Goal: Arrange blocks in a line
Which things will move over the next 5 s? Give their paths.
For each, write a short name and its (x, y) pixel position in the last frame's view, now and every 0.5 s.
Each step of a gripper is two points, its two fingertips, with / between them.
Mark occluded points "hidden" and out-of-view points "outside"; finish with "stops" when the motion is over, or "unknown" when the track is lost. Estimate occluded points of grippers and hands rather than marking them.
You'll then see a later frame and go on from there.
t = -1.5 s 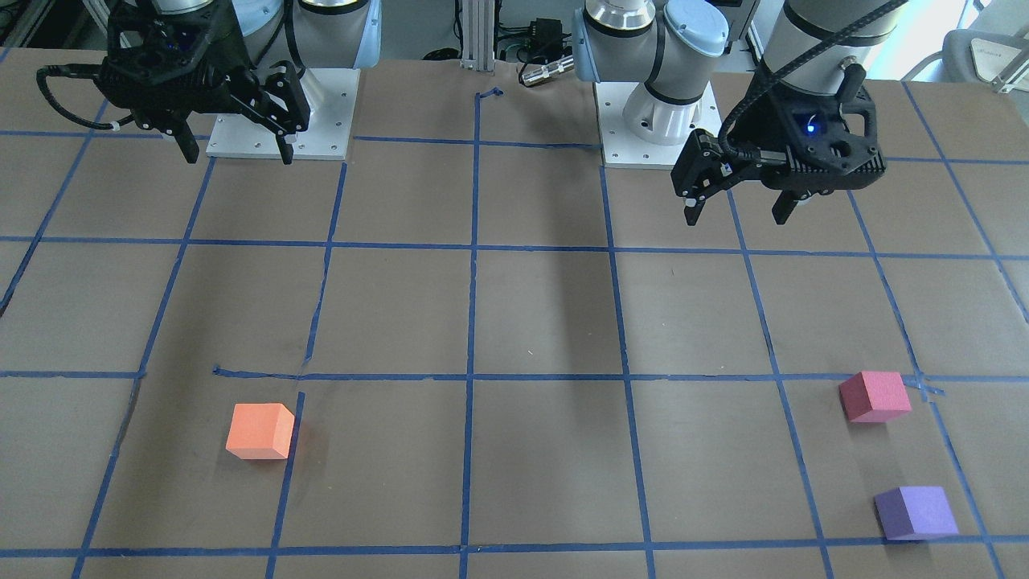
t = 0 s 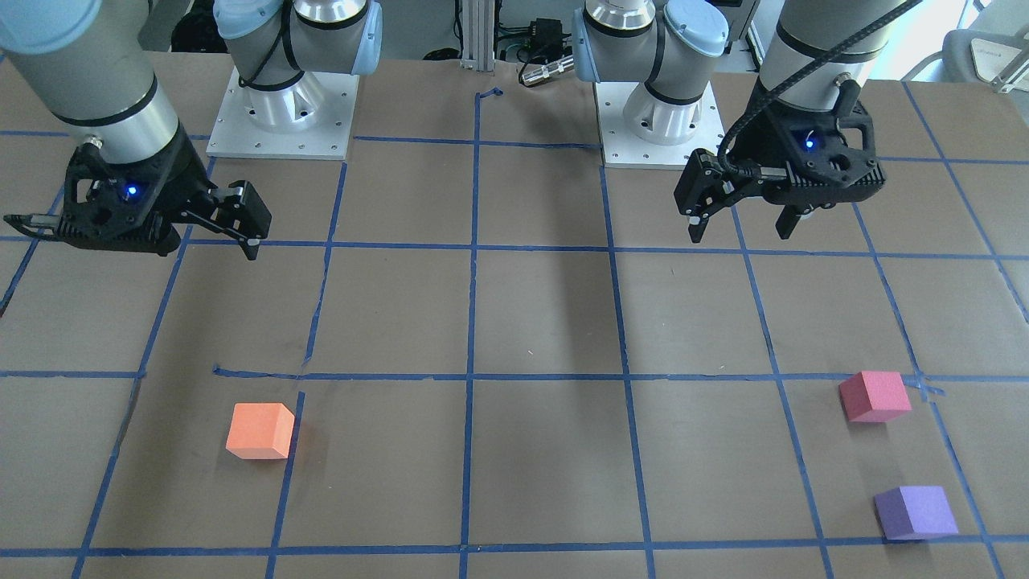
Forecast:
orange block: (260, 431) (260, 431) (260, 431) (260, 431) (259, 432) (258, 432) (290, 439) (348, 450) (407, 461) (437, 463) (462, 463)
robot's left gripper: (775, 235)/(695, 239) (749, 237)/(672, 235) (775, 231)/(695, 232) (769, 237)/(688, 233) (773, 232)/(692, 227) (777, 236)/(697, 232) (769, 230)/(691, 225) (767, 225)/(688, 220) (781, 229)/(703, 227) (781, 249)/(703, 246) (786, 260)/(707, 256)
robot's right gripper: (253, 255)/(172, 251) (262, 342)/(187, 339) (269, 397)/(197, 395) (277, 421)/(209, 419) (284, 434)/(219, 432) (285, 445)/(222, 443) (269, 457)/(227, 455) (341, 465)/(298, 460) (439, 479)/(400, 474) (490, 472)/(451, 473) (499, 468)/(461, 472)

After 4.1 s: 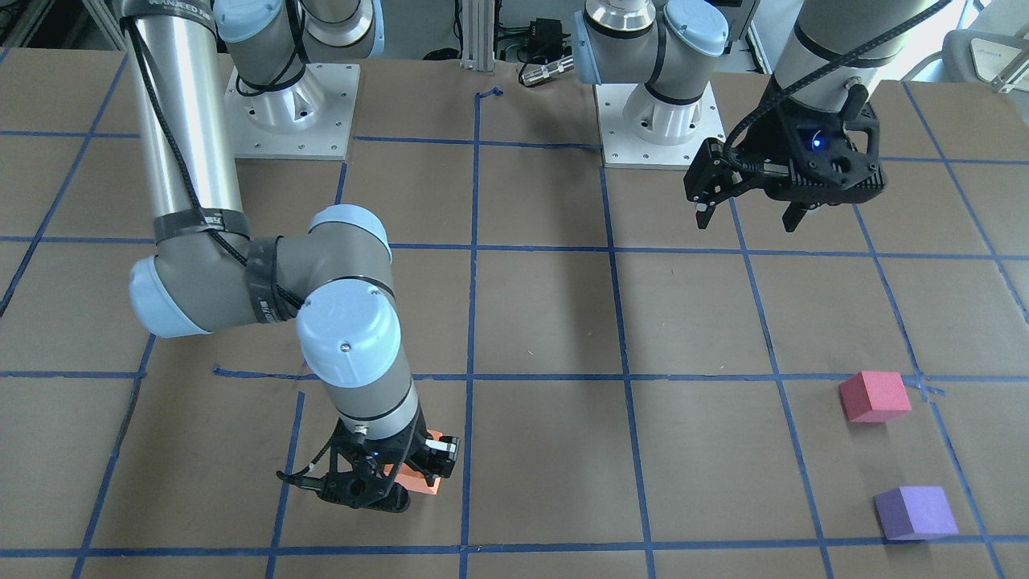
orange block: (416, 463) (441, 463) (466, 463) (486, 462) (491, 459) (491, 455) (492, 452) (492, 453) (492, 453) (494, 455) (507, 458)
robot's left gripper: (781, 231)/(702, 229) (783, 252)/(704, 249) (785, 261)/(707, 257) (782, 268)/(704, 264) (766, 272)/(690, 267) (760, 276)/(684, 270) (746, 301)/(672, 296) (661, 388)/(590, 384) (546, 450)/(478, 449) (517, 465)/(452, 465) (524, 464)/(461, 465)
robot's right gripper: (453, 479)/(413, 474) (493, 470)/(454, 472) (500, 468)/(462, 472) (508, 464)/(471, 468) (512, 463)/(473, 468) (529, 447)/(462, 455) (460, 389)/(380, 396) (304, 328)/(213, 337) (268, 298)/(178, 306) (254, 265)/(162, 268) (290, 214)/(205, 223)

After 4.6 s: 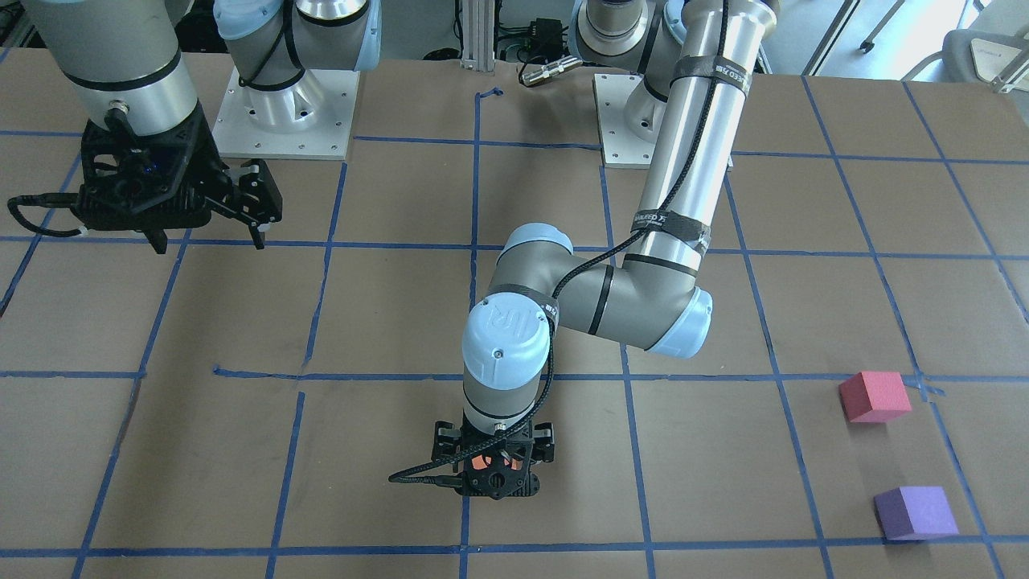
orange block: (495, 455) (510, 459) (525, 463) (626, 464) (781, 462) (872, 453) (933, 448) (919, 449) (906, 450) (898, 448) (894, 446)
robot's left gripper: (521, 467)/(456, 467) (524, 462)/(463, 464) (512, 458)/(475, 460) (631, 475)/(595, 483) (810, 467)/(774, 473) (940, 451)/(903, 450) (951, 461)/(916, 460) (933, 463)/(899, 461) (912, 462)/(880, 462) (912, 462)/(880, 461) (901, 458)/(869, 457)
robot's right gripper: (260, 247)/(170, 251) (294, 209)/(210, 219) (297, 207)/(213, 217) stops

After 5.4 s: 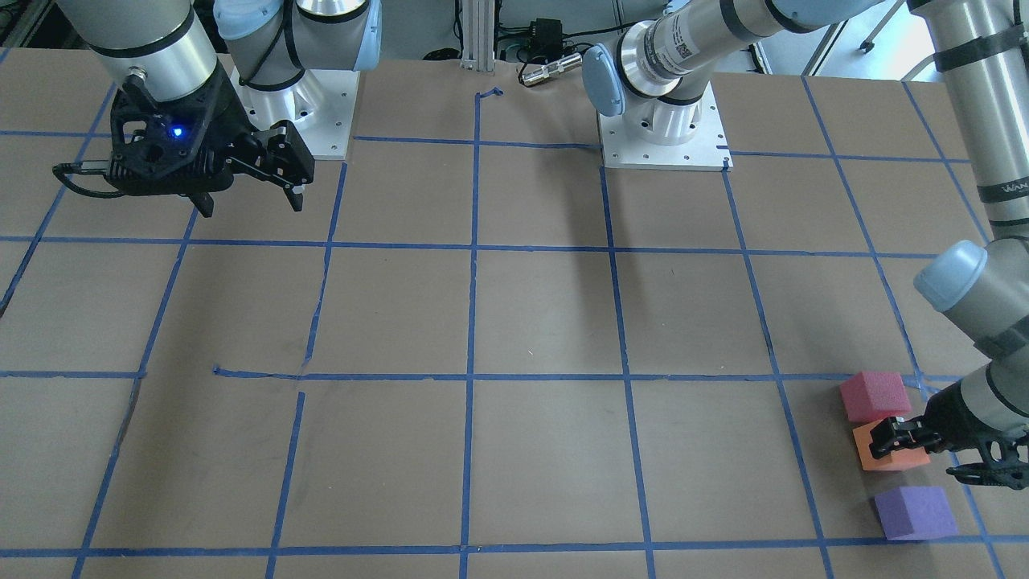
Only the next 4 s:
robot's left gripper: (905, 455)/(874, 454) (909, 456)/(877, 456) (905, 458)/(874, 459) (907, 459)/(874, 460) (944, 455)/(884, 455) (940, 380)/(873, 381) (781, 275)/(704, 283) (699, 232)/(618, 236) (699, 234)/(619, 238)

